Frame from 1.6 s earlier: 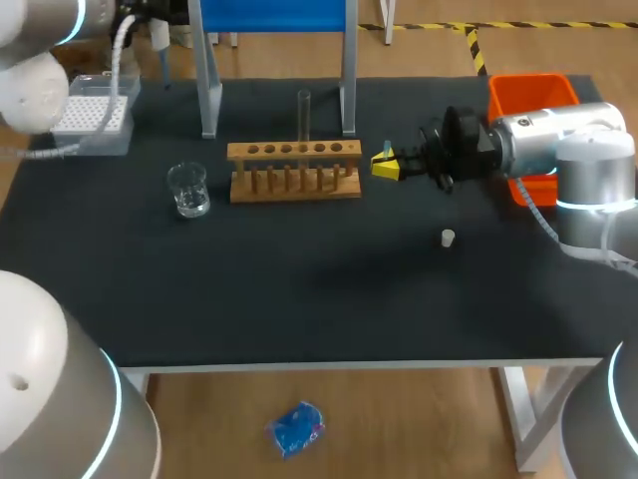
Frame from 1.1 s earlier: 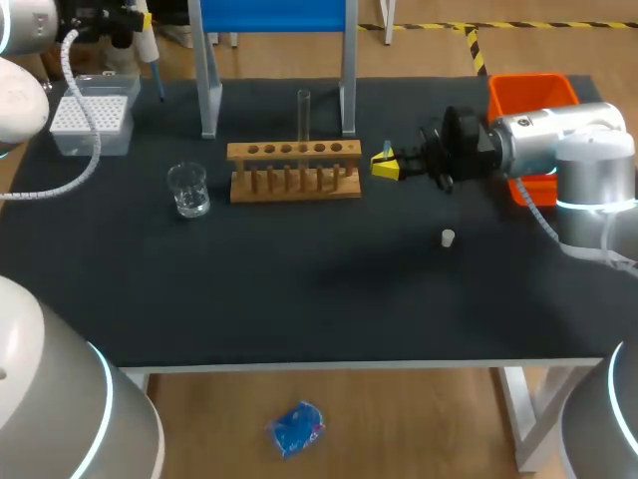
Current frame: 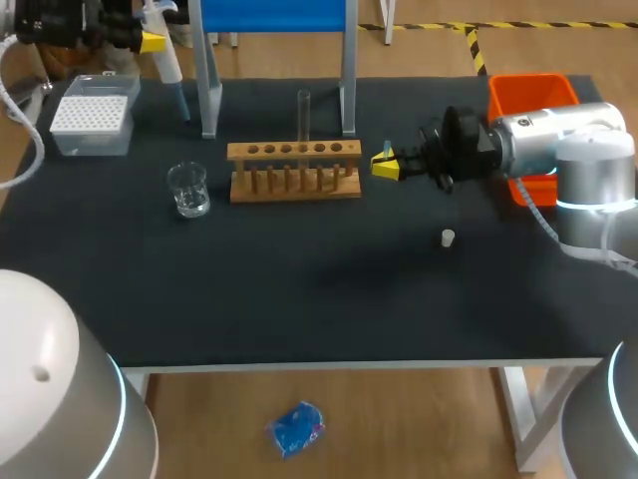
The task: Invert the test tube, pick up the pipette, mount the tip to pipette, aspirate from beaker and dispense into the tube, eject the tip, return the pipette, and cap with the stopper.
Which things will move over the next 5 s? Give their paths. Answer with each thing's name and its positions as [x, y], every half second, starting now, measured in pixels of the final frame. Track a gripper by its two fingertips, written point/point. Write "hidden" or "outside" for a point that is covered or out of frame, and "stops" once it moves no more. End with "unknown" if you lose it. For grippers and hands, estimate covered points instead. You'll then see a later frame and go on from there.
white and blue pipette: [165, 55] [202, 62] [238, 69] [254, 74] [281, 84] [312, 96] [321, 100] [321, 101] [321, 101] [322, 100] [332, 92]
translucent blue pipette tip: [386, 160] [386, 160] [386, 160] [386, 160] [386, 160] [386, 160] [377, 165] [351, 178] [335, 186] stops
robot's left gripper: [164, 32]/[165, 40] [183, 38]/[181, 46] [239, 45]/[237, 54] [260, 53]/[260, 63] [279, 66]/[279, 76] [328, 81]/[328, 92] [329, 82]/[329, 93] [329, 82]/[329, 93] [329, 82]/[329, 93] [329, 82]/[329, 93] [339, 71]/[340, 83]
robot's right gripper: [369, 168]/[368, 166] [369, 168]/[368, 166] [369, 168]/[368, 166] [369, 168]/[368, 166] [369, 168]/[368, 166] [369, 168]/[368, 166] [367, 172]/[366, 170] [336, 183]/[336, 181] [319, 199]/[318, 197] stops

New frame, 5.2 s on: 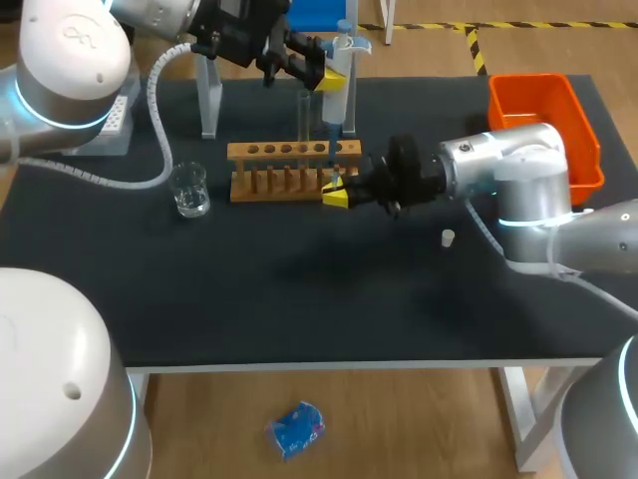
translucent blue pipette tip: [334, 190] [336, 185] [334, 182] stops
robot's right gripper: [319, 198]/[319, 196] [321, 194]/[321, 192] [317, 191]/[317, 189] [316, 188]/[316, 185] [315, 184]/[315, 181] [317, 184]/[316, 182] [317, 188]/[316, 186] [317, 184]/[316, 182] stops

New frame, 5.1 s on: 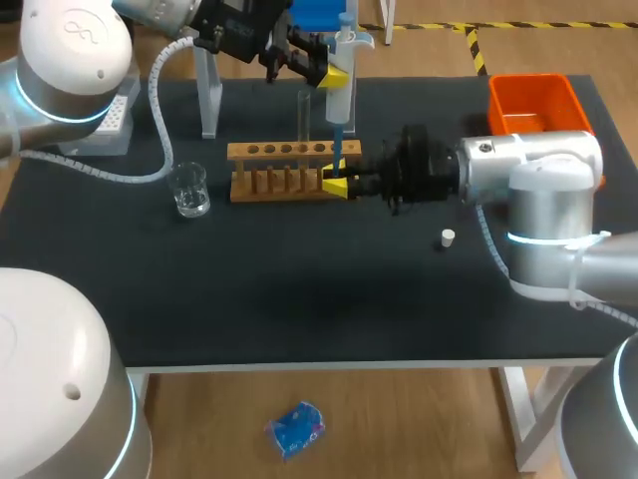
white and blue pipette: [341, 83] [340, 84] [340, 85] [337, 91] [279, 95] [232, 93] [208, 88] [194, 85] [180, 84] stops
translucent blue pipette tip: [335, 179] [335, 179] [335, 180] [329, 182] [277, 179] [237, 176] [212, 170] [197, 167] [186, 167] stops
robot's left gripper: [348, 65]/[348, 77] [347, 67]/[348, 79] [347, 67]/[348, 79] [347, 69]/[347, 81] [287, 77]/[289, 89] [221, 74]/[222, 86] [219, 72]/[220, 84] [185, 64]/[187, 76] stops
robot's right gripper: [319, 184]/[318, 177] [330, 200]/[328, 162] [360, 214]/[354, 172] [366, 220]/[360, 177] [366, 220]/[360, 177] [366, 220]/[360, 177] [366, 220]/[360, 177] [366, 220]/[360, 177] [356, 226]/[351, 181] [296, 219]/[293, 177] [248, 207]/[250, 168]

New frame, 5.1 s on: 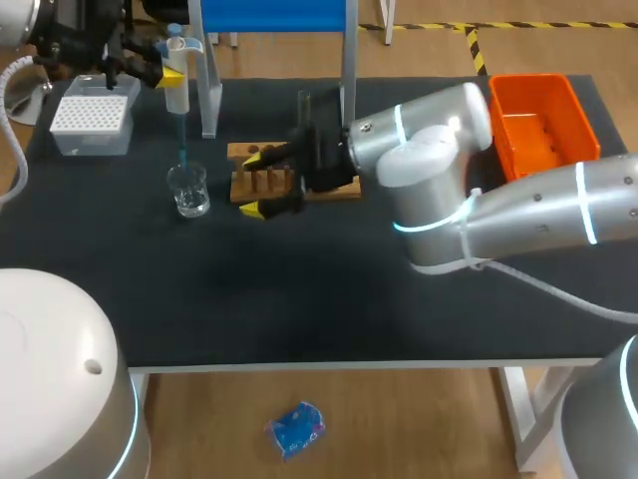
white and blue pipette: [177, 84] [177, 84] [179, 82] [181, 83] [180, 97] [179, 111] [179, 119] [180, 122] stops
translucent blue pipette tip: [183, 167] [183, 167] [185, 165] [187, 165] [190, 174] [192, 184] [193, 189] stops
robot's left gripper: [181, 66]/[183, 77] [182, 66]/[183, 77] [181, 66]/[183, 77] [186, 61]/[188, 73] [182, 75]/[185, 87] [179, 93]/[182, 104] [180, 100]/[183, 111] [182, 105]/[185, 116] stops
robot's right gripper: [239, 210]/[241, 172] [224, 222]/[227, 184] [224, 222]/[228, 184] [224, 222]/[228, 184] [224, 222]/[228, 184] [224, 222]/[228, 184] [224, 222]/[228, 184] [224, 222]/[228, 184] [224, 222]/[228, 184] [224, 221]/[228, 183] [222, 190]/[226, 148]

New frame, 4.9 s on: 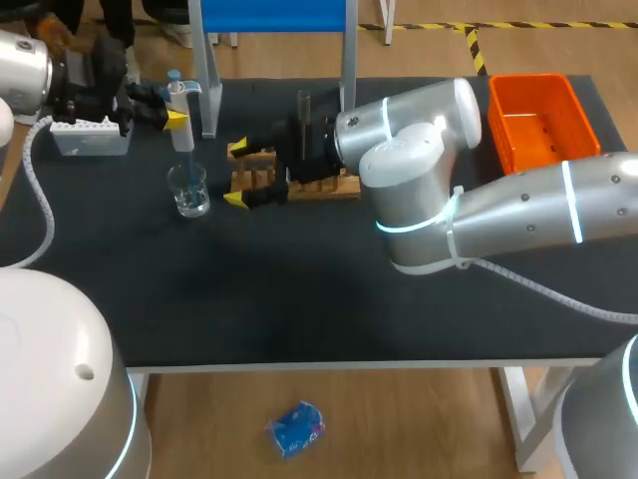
robot's right gripper: [223, 200]/[227, 159] [225, 151]/[227, 105] [217, 102]/[218, 55] [210, 91]/[212, 51] [207, 94]/[211, 62] [198, 71]/[199, 66] [177, 62]/[177, 61] [166, 62]/[166, 61] [164, 65]/[164, 65] [164, 73]/[164, 73] [166, 81]/[166, 81]

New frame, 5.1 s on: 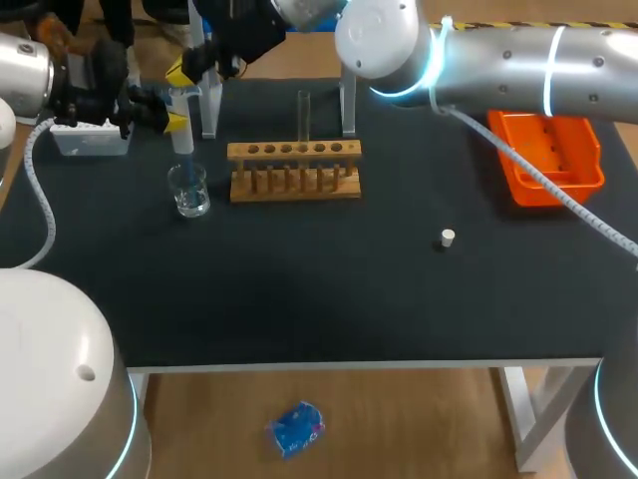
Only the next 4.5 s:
robot's right gripper: [167, 83]/[167, 83] [171, 95]/[171, 95] [165, 76]/[166, 76] [167, 55]/[167, 53] [194, 59]/[198, 28] [252, 64]/[252, 24] [312, 70]/[310, 32] [341, 97]/[337, 61] [345, 117]/[341, 83] [344, 118]/[341, 83]

